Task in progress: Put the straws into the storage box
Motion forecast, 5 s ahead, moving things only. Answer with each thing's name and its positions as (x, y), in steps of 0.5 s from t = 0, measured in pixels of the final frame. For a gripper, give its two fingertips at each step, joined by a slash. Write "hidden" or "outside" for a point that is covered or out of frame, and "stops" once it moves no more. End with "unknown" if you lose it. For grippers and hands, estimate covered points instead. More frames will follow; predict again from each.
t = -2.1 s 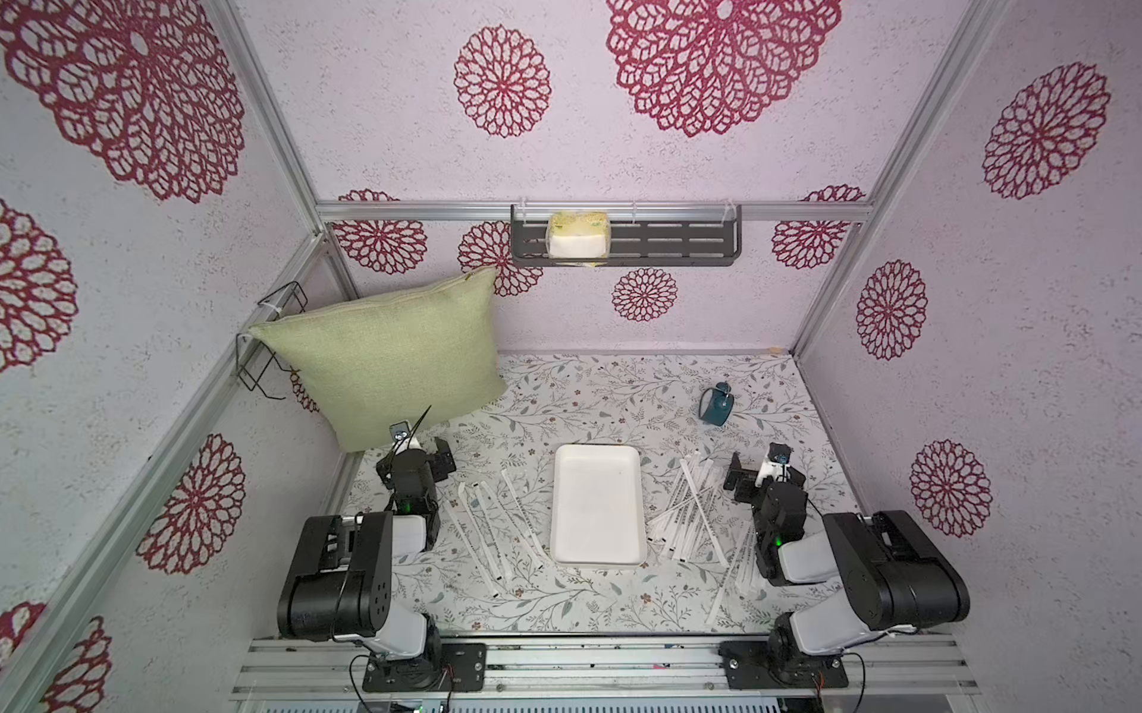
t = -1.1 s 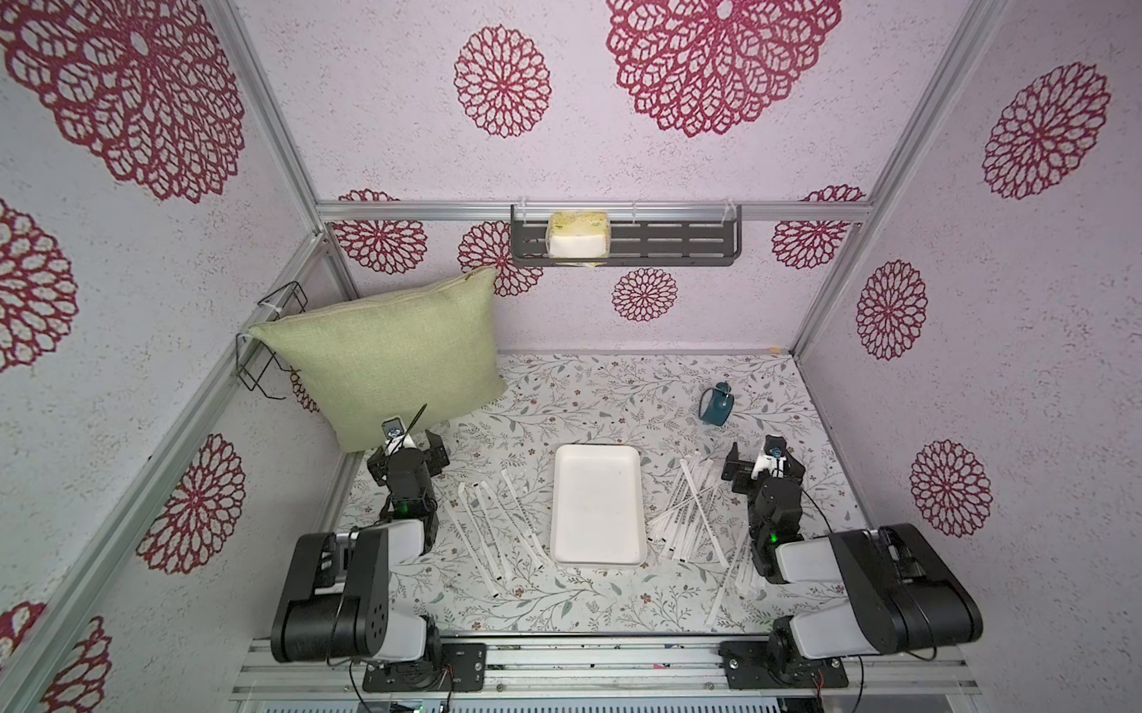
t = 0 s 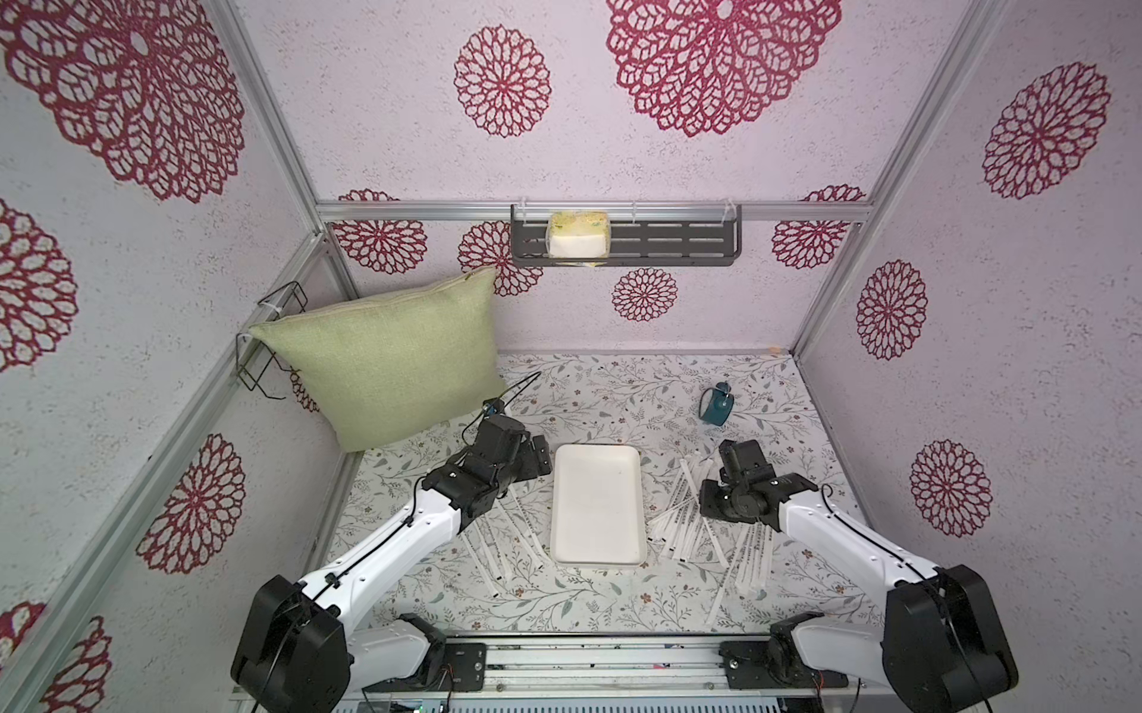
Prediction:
paper-wrapped straw: (703, 512) (706, 512) (706, 511) (674, 500) (603, 502) (566, 508) stops
robot's left gripper: (505, 456)/(547, 447) (520, 457)/(557, 449) (521, 461)/(553, 452) (509, 473)/(537, 461) (466, 465)/(489, 449) (477, 485)/(497, 471) (487, 481)/(504, 470) (510, 489)/(523, 482) (521, 498)/(532, 493) (516, 506)/(531, 500) (514, 515)/(531, 507)
robot's right gripper: (701, 504)/(708, 505) (701, 509)/(710, 510) (701, 509)/(709, 509) (688, 498)/(690, 498) (575, 495)/(576, 495) (562, 506)/(563, 507) (554, 504)/(564, 506) (579, 495)/(590, 498) (595, 500)/(606, 503) stops

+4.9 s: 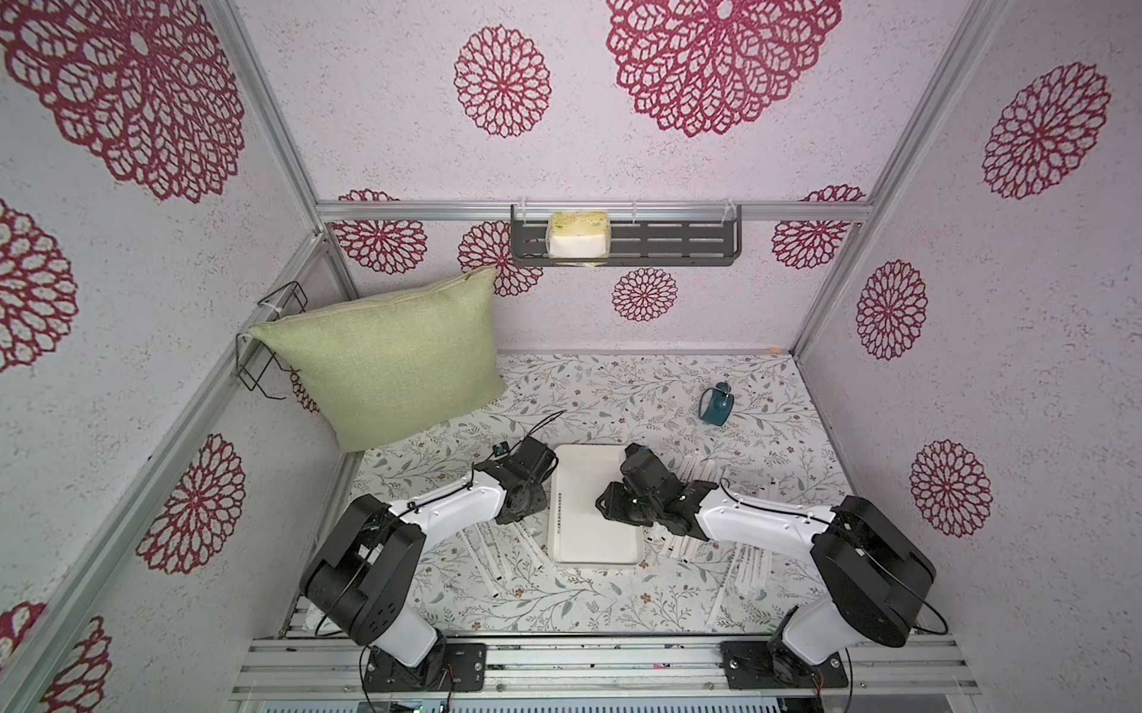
paper-wrapped straw: (523, 515) (523, 515) (527, 510) (553, 492) (566, 506) stops
paper-wrapped straw: (728, 574) (728, 574) (728, 574) (728, 574) (728, 574) (728, 574) (728, 574) (728, 574) (724, 570) (686, 545) (593, 499)
robot's left gripper: (515, 508)/(533, 501) (515, 519)/(529, 513) (513, 504)/(516, 503) (566, 481)/(568, 481) (563, 503)/(569, 503) (558, 498)/(568, 498) (471, 485)/(508, 475) (487, 487)/(522, 475) (491, 488)/(525, 476) (486, 488)/(519, 477) (472, 502)/(502, 489)
robot's right gripper: (596, 503)/(607, 506) (596, 504)/(607, 506) (597, 504)/(607, 506) (610, 488)/(620, 491) (620, 483)/(630, 487) (621, 485)/(631, 488) (690, 496)/(703, 503) (721, 540)/(734, 548) (724, 558)/(733, 563) (685, 518)/(688, 519) (590, 487)/(591, 487)

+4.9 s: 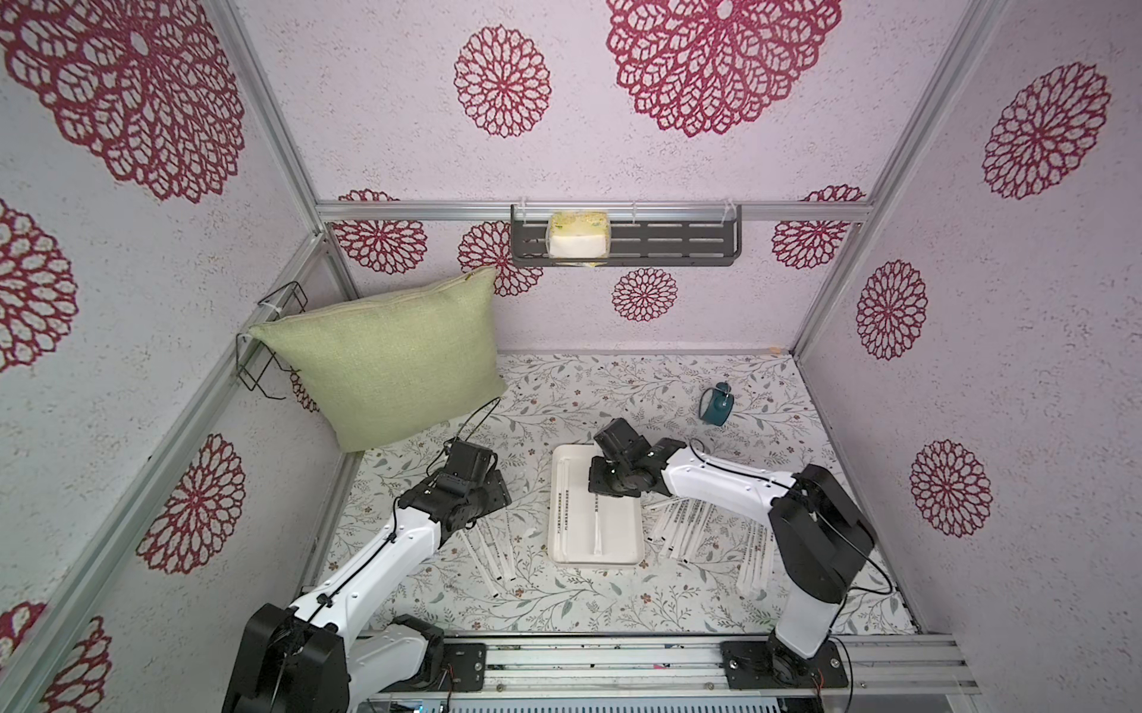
paper-wrapped straw: (596, 497) (575, 506) stops
paper-wrapped straw: (505, 529) (505, 529) (505, 529) (506, 518) (506, 501) (528, 485) (563, 499) (576, 504) stops
robot's left gripper: (473, 502)/(503, 489) (469, 504)/(498, 490) (471, 506)/(496, 494) (491, 519)/(508, 512) (504, 512)/(507, 510) (552, 461)/(553, 461) (578, 493)/(580, 493) (575, 489)/(582, 489) (573, 488)/(582, 488) (498, 486)/(525, 479) (486, 523)/(503, 516)
robot's right gripper: (595, 483)/(596, 483) (572, 499)/(574, 499) (566, 495)/(576, 497) (582, 493)/(593, 496) (588, 499)/(598, 501) (613, 482)/(622, 485) (637, 475)/(646, 478) (637, 475)/(646, 478) (637, 475)/(645, 479) (621, 483)/(629, 485) (604, 490)/(613, 492)

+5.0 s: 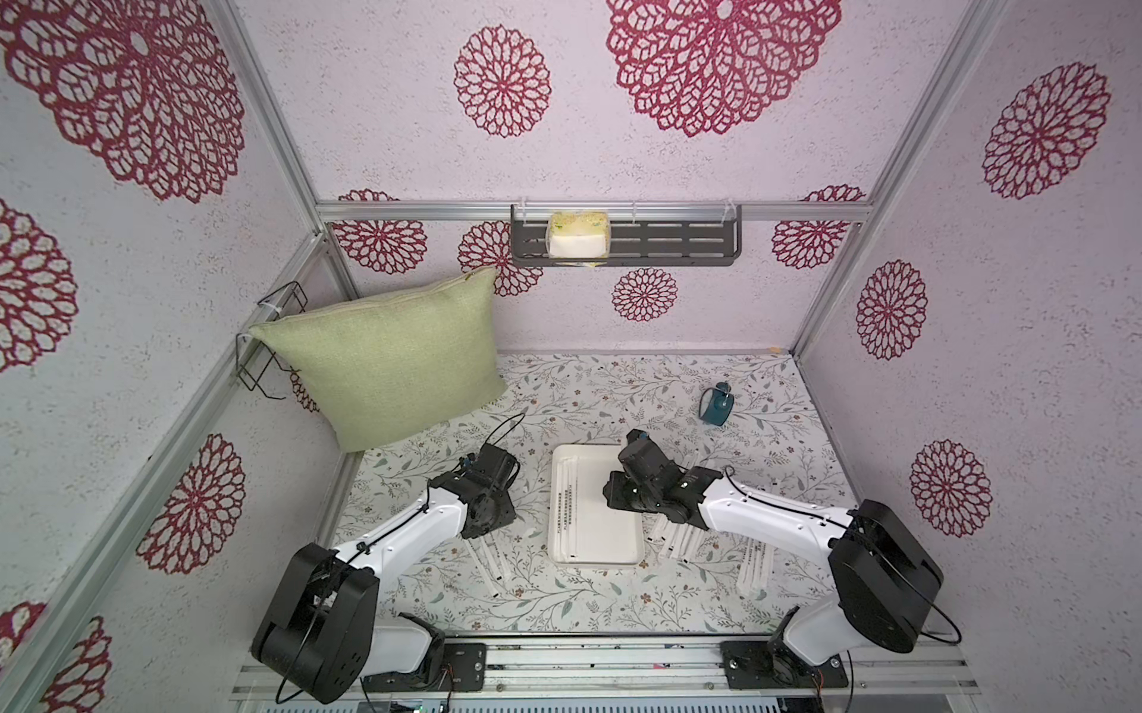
paper-wrapped straw: (493, 531) (496, 528) (526, 504) (554, 488) (574, 501) (582, 506) stops
robot's left gripper: (486, 522)/(503, 515) (489, 530)/(501, 525) (493, 529)/(497, 527) (571, 468)/(574, 467) (582, 499)/(585, 499) (576, 503)/(585, 503) (569, 462)/(594, 460) (520, 462)/(550, 458) (520, 456)/(549, 453) (509, 455)/(537, 451) (513, 456)/(540, 451)
robot's right gripper: (604, 490)/(613, 492) (604, 492)/(613, 493) (604, 493)/(613, 494) (634, 466)/(643, 469) (647, 471)/(655, 474) (645, 472)/(653, 474) (689, 485)/(700, 490) (710, 512)/(721, 517) (693, 483)/(705, 487) (713, 504)/(729, 506) (703, 502)/(719, 512)

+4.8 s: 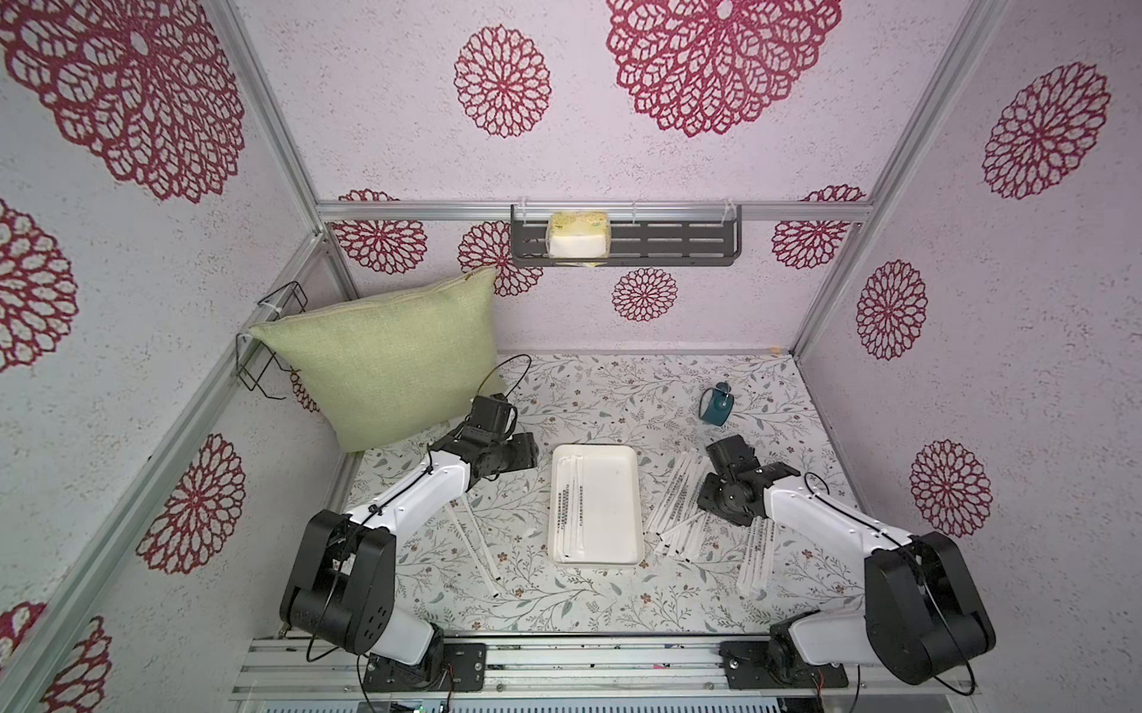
paper-wrapped straw: (707, 515) (705, 514) (661, 506) (595, 496) (586, 501) stops
paper-wrapped straw: (480, 531) (480, 531) (480, 531) (480, 531) (480, 531) (480, 531) (480, 531) (480, 531) (480, 531) (485, 527) (505, 500)
robot's left gripper: (511, 456)/(538, 451) (516, 458)/(542, 453) (516, 459)/(541, 454) (496, 467)/(521, 458) (485, 482)/(510, 472) (484, 483)/(508, 472) (477, 489)/(501, 478) (463, 512)/(482, 502) (472, 524)/(479, 520) (479, 522)/(481, 521) (491, 495)/(492, 494)
robot's right gripper: (705, 501)/(722, 509) (708, 507)/(718, 514) (705, 499)/(710, 502) (589, 467)/(592, 468) (588, 497)/(592, 498) (586, 497)/(591, 498) (580, 494)/(589, 495) (575, 480)/(589, 483) (580, 487)/(594, 489) (585, 476)/(597, 478) (592, 476)/(604, 478)

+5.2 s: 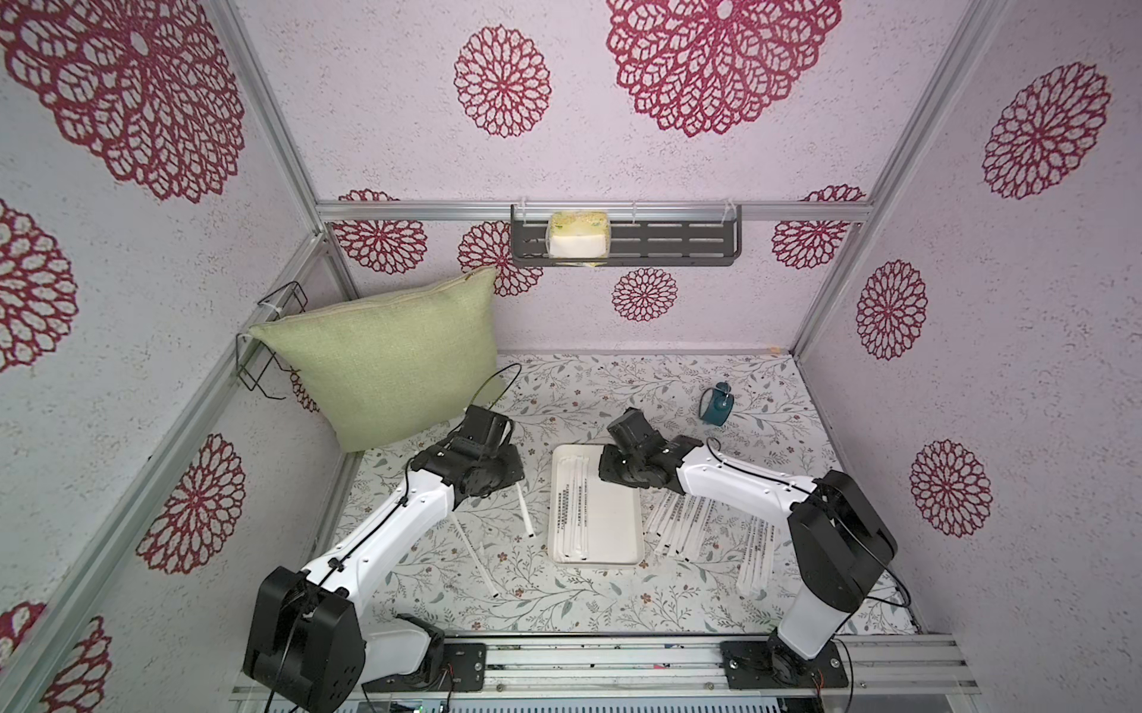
paper-wrapped straw: (517, 483) (591, 494) (594, 503) stops
paper-wrapped straw: (473, 551) (473, 551) (473, 551) (473, 551) (473, 551) (473, 551) (473, 551) (480, 526) (570, 484) (593, 501) (598, 504)
robot's left gripper: (513, 472)/(514, 471) (590, 480)/(592, 480) (594, 492)/(596, 491) (590, 501)/(591, 501) (582, 494)/(589, 493) (452, 532)/(479, 517) (462, 553)/(474, 545) (481, 522)/(482, 522) (594, 479)/(596, 479) (600, 500)/(604, 500) (597, 500)/(605, 500)
robot's right gripper: (600, 466)/(612, 469) (633, 447)/(645, 451) (634, 453)/(645, 457) (632, 454)/(642, 457) (630, 454)/(641, 458) (604, 479)/(616, 479) (603, 478)/(615, 479) (607, 475)/(619, 476) (654, 455)/(665, 458) stops

